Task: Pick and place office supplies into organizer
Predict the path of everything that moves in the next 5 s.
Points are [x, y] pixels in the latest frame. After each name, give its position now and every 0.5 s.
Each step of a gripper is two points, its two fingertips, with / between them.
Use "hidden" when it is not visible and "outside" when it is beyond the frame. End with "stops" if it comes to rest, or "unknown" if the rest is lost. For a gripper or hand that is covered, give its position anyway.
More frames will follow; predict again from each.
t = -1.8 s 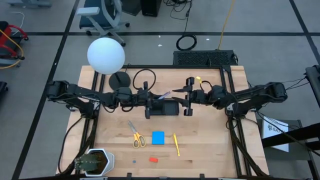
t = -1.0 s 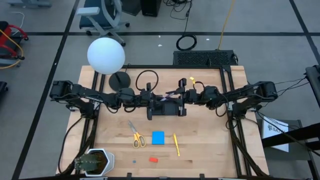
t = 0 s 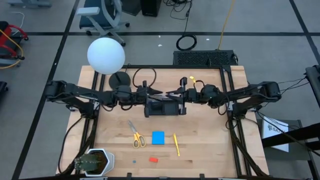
purple pen: [166, 97] [167, 90] [165, 91] [162, 94] [159, 97] [155, 99] stops
robot's left gripper: [163, 93]/[164, 102] [154, 87]/[157, 95] [151, 85]/[154, 91] stops
robot's right gripper: [166, 94]/[166, 93] [166, 88]/[167, 87] [164, 88]/[164, 87] [158, 91]/[158, 90] [155, 94]/[155, 93] [155, 95]/[155, 90] [160, 94]/[160, 88] [166, 109]/[164, 102] [173, 121]/[169, 115] [176, 129]/[171, 125] [177, 135]/[172, 134]

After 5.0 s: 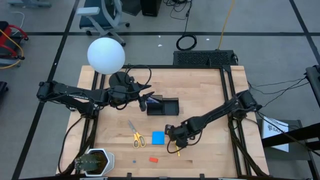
yellow pen: [177, 145] [175, 146] [168, 152] [163, 155] stops
robot's left gripper: [152, 86]/[154, 92] [152, 86]/[154, 92] [152, 86]/[155, 92] [152, 87]/[155, 93] [154, 93]/[155, 99] stops
robot's right gripper: [177, 135]/[172, 134] [178, 137]/[173, 136] [172, 140]/[170, 140] [171, 139]/[171, 138] [174, 140]/[170, 137] [173, 146]/[169, 141] [173, 147]/[169, 141] [174, 152]/[170, 148] [171, 150]/[167, 145] [170, 149]/[166, 145] [170, 150]/[168, 148]

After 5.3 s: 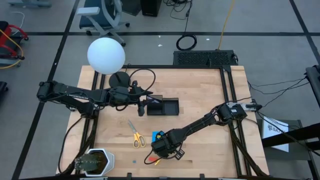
yellow pen: [163, 156] [165, 156] [167, 156] hidden hidden [167, 156] hidden hidden hidden [151, 116] [149, 125]
robot's right gripper: [169, 149]/[168, 148] [171, 147]/[171, 147] [170, 146]/[170, 146] [171, 155]/[167, 152] [172, 157]/[167, 154] [170, 156]/[170, 156] [171, 154]/[170, 153] [167, 145]/[166, 144] [164, 135]/[164, 134] [167, 121]/[166, 121] [167, 119]/[167, 119]

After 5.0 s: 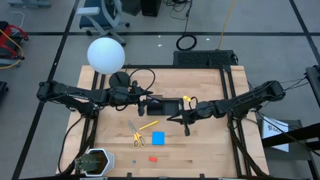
robot's left gripper: [153, 93]/[155, 99] [154, 93]/[156, 99] [154, 95]/[156, 100] [147, 106]/[149, 111] [145, 113]/[146, 118] [143, 120]/[145, 125] [146, 120]/[147, 126] [143, 124]/[145, 130] [142, 125]/[144, 130] [143, 125]/[144, 128] [144, 126]/[144, 127]
robot's right gripper: [167, 119]/[167, 119] [168, 107]/[168, 107] [175, 88]/[175, 88] [185, 83]/[185, 83] stops

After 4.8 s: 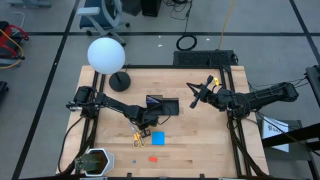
yellow pen: hidden [150, 127] [151, 127] [153, 118] [157, 106] [162, 104] [166, 106] [169, 107] [170, 106] [171, 104] [173, 98]
robot's left gripper: [144, 126]/[144, 127] [144, 126]/[145, 127] [148, 130]/[148, 131] [149, 118]/[149, 119] [156, 107]/[156, 107] [161, 103]/[162, 104] [164, 106]/[164, 107] [167, 109]/[167, 109] [168, 108]/[168, 108] [168, 106]/[168, 110] [155, 97]/[156, 101]
robot's right gripper: [187, 83]/[187, 83] [187, 83]/[187, 83] [187, 83]/[187, 83] [187, 84]/[187, 83] [182, 95]/[184, 88] [180, 106]/[180, 95] [174, 107]/[174, 97] [172, 108]/[172, 97] [172, 104]/[172, 102] [172, 101]/[173, 100] [174, 96]/[174, 94]

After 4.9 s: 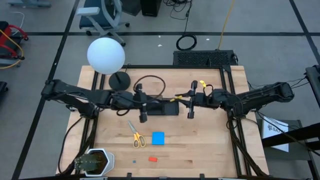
yellow pen: [174, 99] [170, 93] [165, 93] [161, 96] [160, 99] [161, 102] stops
robot's left gripper: [157, 99]/[158, 103] [155, 95]/[156, 98] [151, 90]/[152, 94] [150, 90]/[151, 94] [150, 91]/[151, 95] [150, 91]/[151, 95] [150, 92]/[151, 95] [151, 100]/[151, 104] [149, 114]/[148, 118] [148, 120]/[147, 124] [155, 129]/[154, 133]
robot's right gripper: [175, 97]/[175, 95] [168, 93]/[168, 91] [164, 92]/[164, 90] [157, 94]/[157, 93] [157, 94]/[157, 93] [157, 95]/[157, 90] [159, 94]/[159, 88] [165, 100]/[165, 94] [166, 106]/[165, 99] [166, 111]/[165, 104] [165, 110]/[165, 103]

